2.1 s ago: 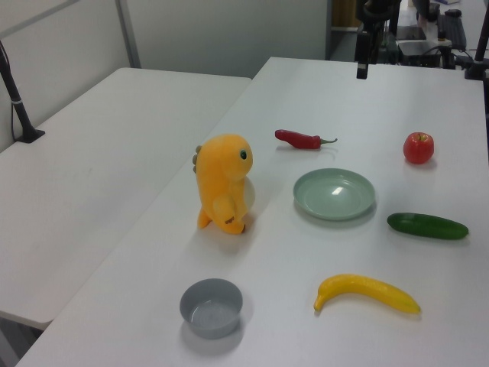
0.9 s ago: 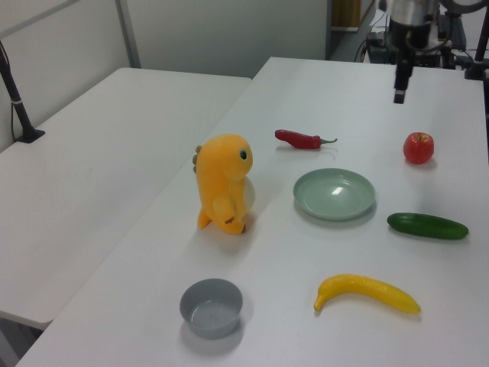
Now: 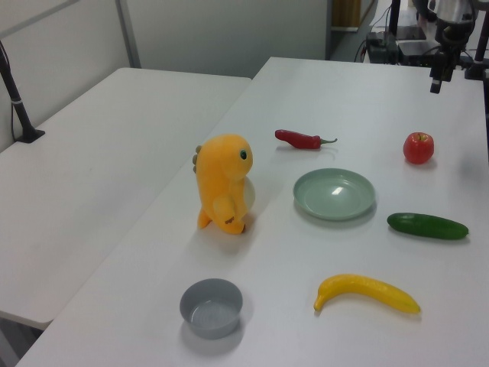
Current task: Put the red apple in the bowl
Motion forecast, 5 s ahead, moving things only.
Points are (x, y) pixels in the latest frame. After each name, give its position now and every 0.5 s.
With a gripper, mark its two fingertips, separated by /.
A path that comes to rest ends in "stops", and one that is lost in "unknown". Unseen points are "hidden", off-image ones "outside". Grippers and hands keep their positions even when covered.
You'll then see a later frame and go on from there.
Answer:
red apple: (419, 148) (419, 148) (419, 148) (419, 148) (419, 149) (418, 149) (416, 148) (399, 130) (369, 124) (337, 148) (298, 184)
gripper: (448, 82)/(437, 93) (441, 95)/(429, 109) (430, 112)/(420, 127) (428, 124)/(418, 139) (425, 132)/(417, 148) (425, 141)/(419, 156) (423, 141)/(417, 154) (407, 123)/(399, 135) (378, 115)/(366, 125) (346, 144)/(334, 154) (305, 178)/(291, 189)

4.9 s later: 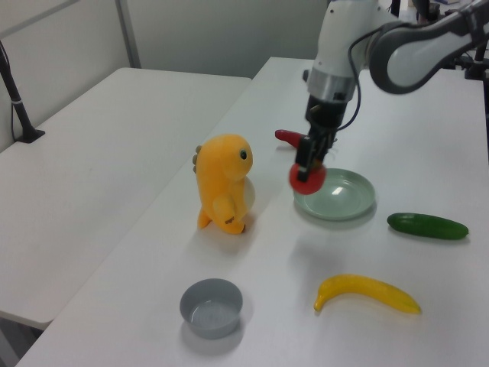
red apple: (307, 177) (273, 207) (241, 233) (225, 259) (218, 282) (215, 297) (216, 307) stops
gripper: (316, 170)/(302, 181) (280, 198)/(269, 214) (244, 224)/(233, 244) (233, 247)/(222, 270) (225, 269)/(214, 294) (221, 270)/(209, 300) (219, 263)/(205, 294) (227, 195)/(209, 219) (273, 188)/(257, 213) (330, 165)/(322, 192) (351, 122)/(339, 140)

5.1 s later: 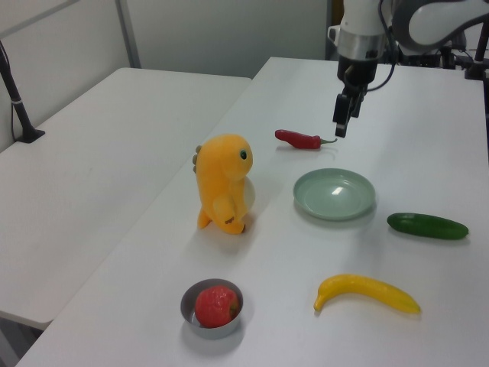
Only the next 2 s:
gripper: (354, 119)/(341, 137) (361, 117)/(346, 132) (362, 107)/(347, 120) stops

